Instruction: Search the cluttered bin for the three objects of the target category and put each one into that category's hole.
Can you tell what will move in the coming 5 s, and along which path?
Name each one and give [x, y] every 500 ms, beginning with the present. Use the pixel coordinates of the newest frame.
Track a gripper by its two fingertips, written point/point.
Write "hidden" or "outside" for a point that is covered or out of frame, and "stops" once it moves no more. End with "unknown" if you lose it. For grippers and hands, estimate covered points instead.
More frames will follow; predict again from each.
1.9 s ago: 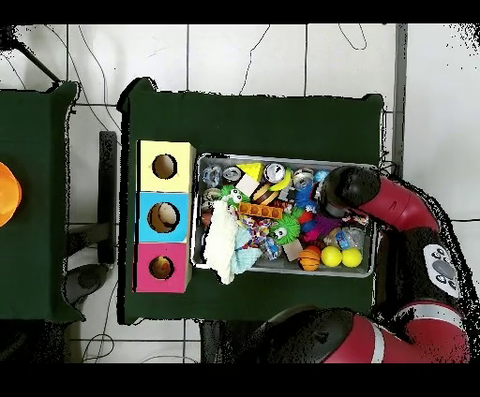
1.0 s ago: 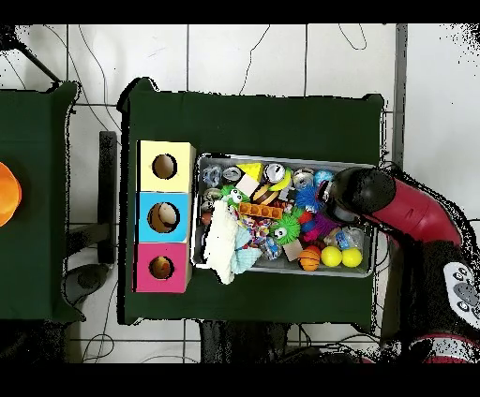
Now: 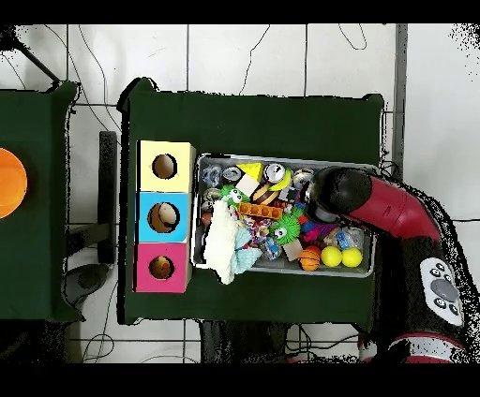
gripper: [318, 200]/[318, 200] [324, 202]/[324, 202] [338, 205]/[338, 205] [345, 206]/[345, 206] [348, 199]/[348, 199] [344, 200]/[344, 200] [345, 204]/[345, 204] [342, 201]/[360, 208] [353, 193]/[370, 200] [341, 197]/[356, 204] [330, 197]/[345, 203]

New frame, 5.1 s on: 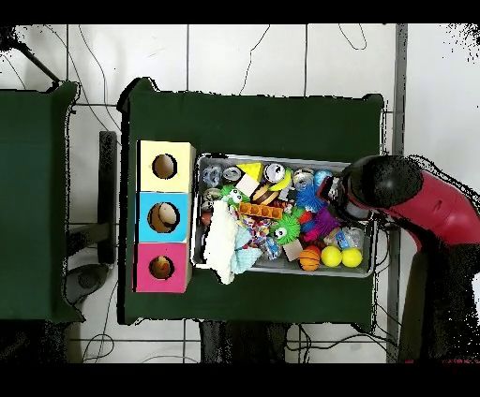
gripper: [329, 196]/[344, 202] [326, 185]/[340, 191] [330, 174]/[345, 179] [335, 164]/[350, 169] [335, 150]/[350, 154] [331, 154]/[345, 158] [329, 160]/[343, 164] [326, 167]/[340, 171] [329, 172]/[343, 175] [332, 187]/[345, 190] [330, 195]/[344, 197]

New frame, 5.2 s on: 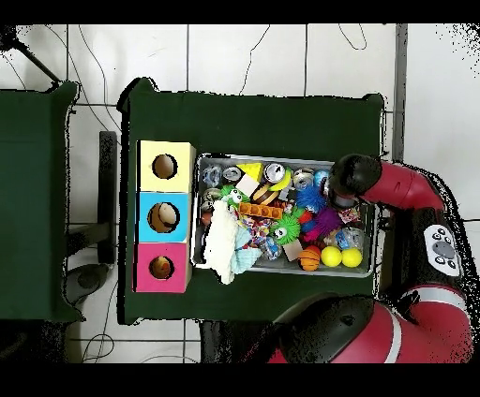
multicoloured dotted cloth: [346, 204] [341, 202] [334, 197] [323, 192] [313, 190] hidden hidden hidden hidden hidden hidden
silver drink can: [275, 173] [275, 173] [272, 173] [267, 173] [264, 172] [265, 172] [264, 172] stops
toy banana: [282, 181] [282, 181] [280, 182] [276, 183] [273, 185] [272, 186] [269, 186] [265, 186] [263, 186] [260, 186] [258, 188]
yellow cheese wedge: [251, 171] [251, 171] [250, 171] [246, 170] stops
toy hamburger: [265, 196] [265, 196] [264, 196] [262, 197] [260, 197] [260, 198] [258, 199] stops
gripper: [329, 194]/[342, 197] [327, 194]/[341, 196] [314, 191]/[328, 192] [303, 191]/[316, 192] [295, 189]/[308, 191] [292, 188]/[305, 192] [290, 191]/[303, 194] [288, 192]/[302, 196] [288, 192]/[301, 197] [288, 192]/[301, 196] [286, 189]/[299, 193]

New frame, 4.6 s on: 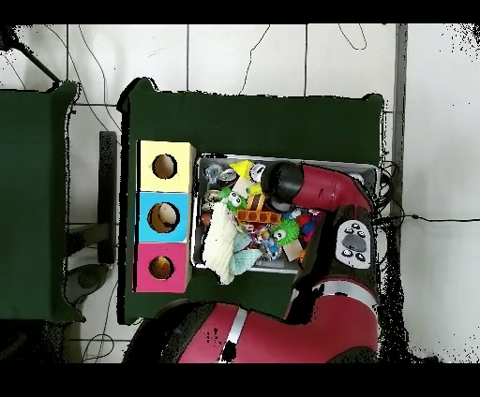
toy banana: [259, 186] [258, 188] [254, 189] [249, 187] hidden hidden hidden hidden hidden [241, 186] [242, 186]
gripper: [288, 192]/[301, 196] [284, 188]/[298, 192] [281, 187]/[294, 192] [273, 188]/[287, 193] [261, 193]/[274, 198] [260, 194]/[273, 199] [256, 199]/[270, 204] [252, 203]/[265, 209] [253, 192]/[267, 197] [252, 174]/[266, 179] [243, 170]/[257, 175]

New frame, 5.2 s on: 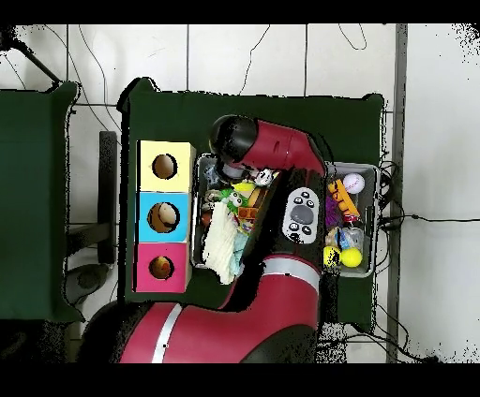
gripper: [238, 170]/[251, 174] [229, 166]/[243, 170] [220, 171]/[233, 176] [220, 173]/[233, 179] [221, 172]/[233, 178] [221, 172]/[234, 178] [219, 175]/[232, 181] [217, 178]/[230, 184] [219, 174]/[232, 180] [219, 174]/[232, 180] [220, 169]/[232, 175]

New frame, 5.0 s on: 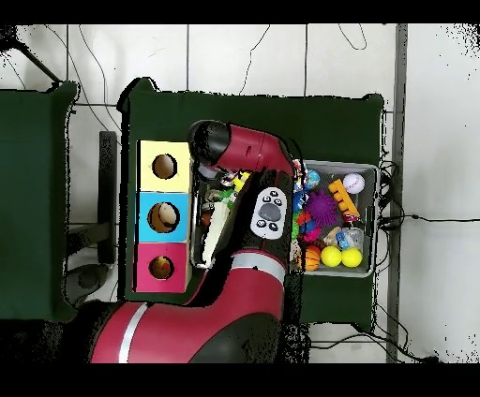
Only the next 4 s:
multicoloured dotted cloth: [291, 169] hidden hidden hidden [297, 193] [299, 197] stops
silver drink can: hidden hidden hidden [284, 177] [307, 178] [326, 192] [329, 196] stops
toy banana: [243, 183] [253, 181] [261, 184] [272, 185] [290, 187] stops
yellow cheese wedge: [247, 175] hidden hidden hidden hidden hidden [307, 174] stops
wooden block: hidden [245, 187] [251, 189] [259, 189] [273, 190] [278, 188] stops
gripper: [220, 169]/[232, 175] [229, 167]/[241, 173] [236, 171]/[248, 177] [247, 171]/[259, 177] [271, 173]/[283, 179] [301, 175]/[313, 182] [327, 173]/[340, 180] [343, 166]/[357, 173] [348, 157]/[363, 164]

